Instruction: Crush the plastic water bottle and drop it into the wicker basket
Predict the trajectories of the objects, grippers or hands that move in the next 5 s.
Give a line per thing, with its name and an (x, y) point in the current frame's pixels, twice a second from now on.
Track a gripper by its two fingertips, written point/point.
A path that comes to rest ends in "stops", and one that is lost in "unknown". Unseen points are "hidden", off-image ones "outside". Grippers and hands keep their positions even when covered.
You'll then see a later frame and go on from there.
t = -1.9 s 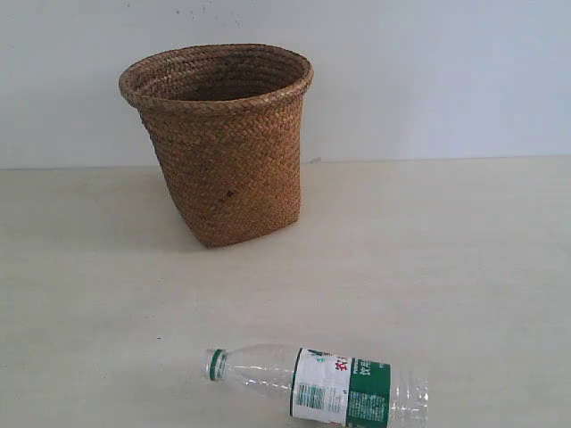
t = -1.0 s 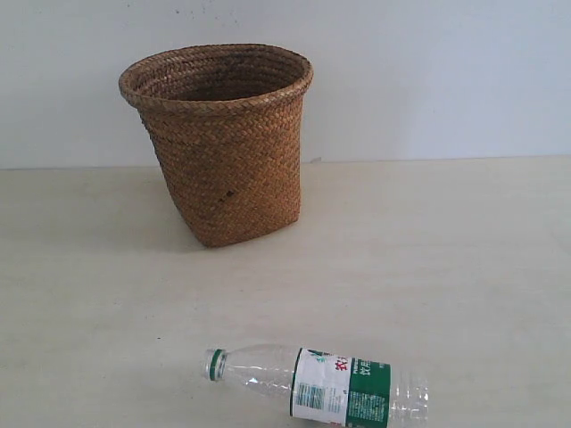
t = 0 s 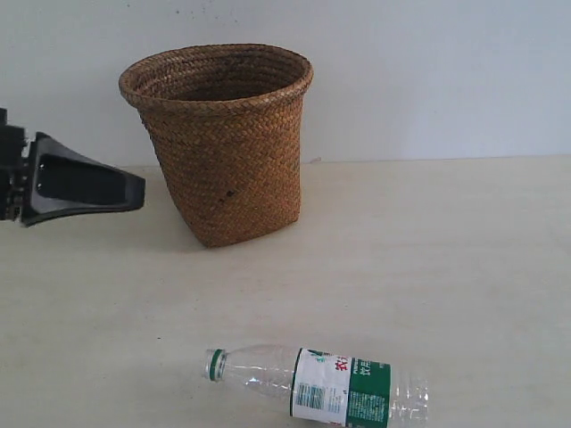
clear plastic water bottle: (321, 384) (321, 384) (321, 384) (321, 384) (321, 384) (321, 384) (321, 384) (321, 384) (320, 385) (317, 387) (310, 374)
robot's left gripper: (137, 195)/(138, 195) (185, 177)/(186, 178) (178, 326)/(178, 330) (189, 326)/(189, 330) (196, 320)/(195, 324) (164, 349)/(163, 354) (232, 327)/(219, 387) (225, 325)/(210, 381) (225, 348)/(212, 395) (221, 357)/(212, 392) (205, 360)/(200, 396)

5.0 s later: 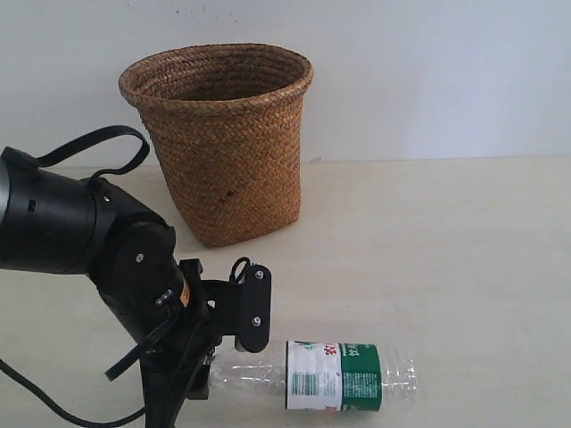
clear plastic water bottle: (310, 374) (312, 367) (310, 373) (308, 378) (306, 382) (306, 377) (306, 372) (300, 389) (298, 394) (297, 395) (295, 401)
robot's left gripper: (205, 360)/(200, 396) (206, 352)/(201, 388) (202, 356)/(198, 393) (203, 358)/(199, 394) (199, 383)/(196, 419) (199, 388)/(197, 423) (201, 368)/(200, 404) (193, 380)/(190, 416) (186, 390)/(183, 426) stops
robot's right gripper: outside outside (374, 270)/(374, 270) (347, 252)/(347, 252) (365, 295)/(365, 295) (373, 316)/(373, 316) (368, 328)/(368, 328) (369, 330)/(369, 330) (365, 357)/(365, 357) (361, 361)/(361, 361) (360, 408)/(360, 408)

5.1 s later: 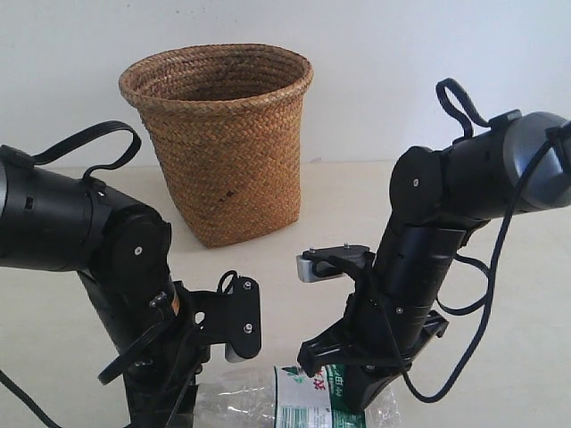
clear plastic water bottle: (294, 403) (297, 394) (297, 393) (297, 393) (297, 393) (296, 395) (295, 397) (295, 393) (293, 388) (249, 202) (219, 153)
robot's left gripper: (187, 390)/(183, 426) (189, 389)/(186, 426) (189, 389)/(186, 426) (189, 389)/(186, 426) (189, 389)/(186, 426) (188, 391)/outside (186, 392)/outside (187, 391)/outside (187, 380)/(183, 416) (133, 118)/(139, 150) (119, 162)/(129, 190)
robot's right gripper: (359, 408)/(359, 408) (360, 382)/(360, 382) (338, 319)/(338, 319) (325, 350)/(325, 350) (332, 348)/(332, 348) (336, 402)/(336, 402) (337, 355)/(337, 355) (537, 179)/(537, 179) outside outside outside

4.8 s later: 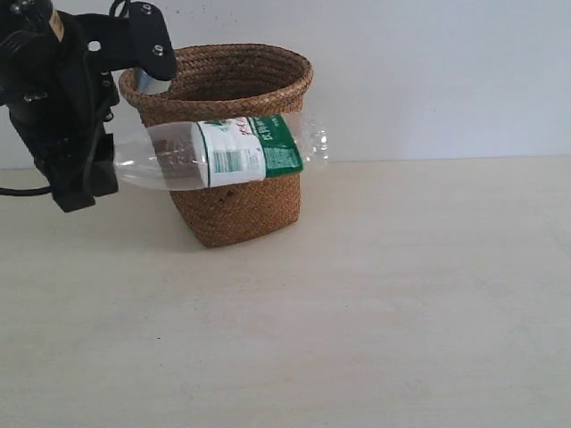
robot's left gripper: (101, 155)/(107, 186) outside/(134, 15) outside outside outside outside outside outside outside outside outside

